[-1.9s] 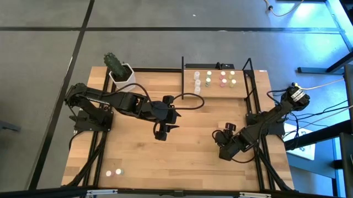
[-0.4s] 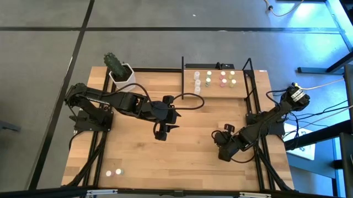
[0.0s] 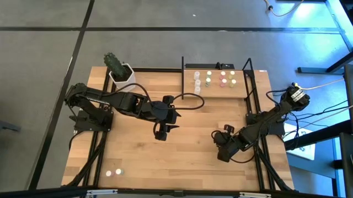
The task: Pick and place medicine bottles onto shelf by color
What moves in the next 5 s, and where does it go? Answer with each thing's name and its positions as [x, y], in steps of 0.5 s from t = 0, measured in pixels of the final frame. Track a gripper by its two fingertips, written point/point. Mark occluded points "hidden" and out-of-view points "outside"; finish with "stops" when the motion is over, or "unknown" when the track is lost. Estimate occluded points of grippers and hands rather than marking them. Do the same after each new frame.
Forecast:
robot's left gripper: [180, 117]/[179, 126] [180, 117]/[179, 126] [180, 117]/[179, 126] [180, 113]/[180, 122] [179, 101]/[181, 110] [179, 101]/[181, 110] [179, 98]/[181, 107] stops
robot's right gripper: [217, 146]/[218, 141] [217, 146]/[218, 142] [222, 132]/[224, 129] [230, 106]/[234, 105] [229, 94]/[233, 93] stops

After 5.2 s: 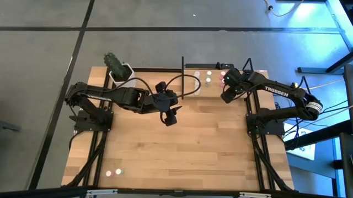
robot's right gripper: [229, 93]/[232, 90] [230, 93]/[233, 90] [230, 93]/[233, 90] [230, 92]/[233, 89] [228, 92]/[231, 89] [229, 90]/[232, 88] [228, 91]/[231, 88] [229, 92]/[232, 88] [228, 88]/[231, 84] [223, 92]/[226, 88] [220, 98]/[222, 94]

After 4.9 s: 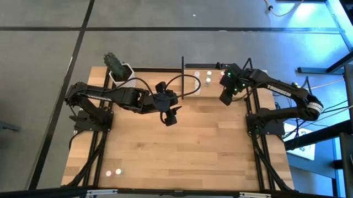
robot's left gripper: [179, 98]/[181, 106] [179, 98]/[181, 106] [179, 98]/[181, 106] [179, 98]/[181, 106] [179, 98]/[181, 106] [179, 98]/[181, 106] [172, 113]/[173, 121] [143, 142]/[146, 150] [122, 159]/[125, 167] [115, 170]/[117, 178] [117, 166]/[119, 173]
robot's right gripper: [221, 97]/[223, 93] [222, 97]/[225, 94] [225, 96]/[228, 92] [222, 95]/[225, 92] [220, 93]/[222, 88] [213, 94]/[214, 88] [208, 104]/[208, 98] [208, 115]/[207, 109] [210, 123]/[208, 117] [211, 127]/[208, 121] [211, 127]/[208, 121]

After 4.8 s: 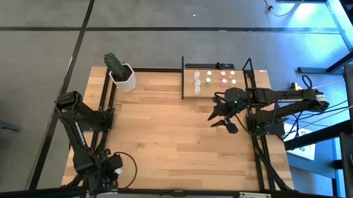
green medicine bottle with white cap: [120, 172] [120, 172] [120, 172] [120, 172] [120, 172] [121, 172] hidden hidden hidden [175, 118] hidden
robot's left gripper: [116, 167]/[118, 175] [118, 166]/[120, 174] [118, 167]/[120, 174] [118, 168]/[121, 175] [119, 170]/[122, 177] [119, 171]/[121, 176] [122, 170]/[124, 174] [137, 161]/[139, 165] [160, 141]/[160, 145] [174, 118]/[174, 122] [177, 119]/[177, 123]
robot's right gripper: [211, 127]/[208, 121] [211, 127]/[208, 121] [211, 127]/[208, 121] [211, 127]/[208, 121] [211, 127]/[208, 121] [211, 127]/[208, 121] [211, 127]/[208, 121] [211, 127]/[208, 121] [213, 126]/[210, 120] [217, 122]/[215, 116] [217, 122]/[215, 116]

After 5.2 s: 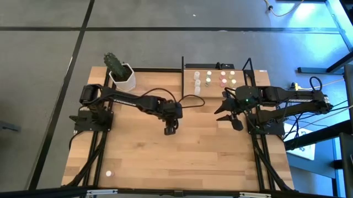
robot's left gripper: [176, 120]/[176, 124] [174, 123]/[174, 126] [173, 121]/[174, 125] [171, 123]/[172, 127] [171, 124]/[172, 128] [170, 124]/[172, 128] [170, 122]/[173, 129] [171, 117]/[174, 124] [158, 112]/[161, 119] [148, 119]/[152, 127] [138, 119]/[143, 127]
robot's right gripper: [216, 121]/[215, 114] [216, 121]/[215, 114] [216, 121]/[214, 114] [216, 120]/[214, 114] [216, 120]/[214, 114] [216, 120]/[214, 114] [216, 120]/[214, 114] [216, 120]/[214, 114] [216, 120]/[214, 114] [216, 120]/[214, 114] [203, 118]/[200, 111]

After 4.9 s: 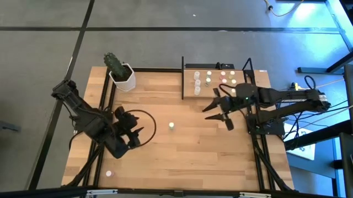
robot's left gripper: [140, 119]/[144, 127] [132, 117]/[137, 125] [132, 116]/[137, 124] [133, 114]/[139, 121] stops
robot's right gripper: [206, 118]/[203, 111] [184, 122]/[183, 116] [177, 123]/[175, 118] [176, 124]/[175, 118] [175, 123]/[174, 115] [172, 129]/[169, 121] [172, 131]/[169, 123] [171, 129]/[169, 121] [171, 130]/[169, 123] [170, 127]/[169, 123] [170, 127]/[169, 122]

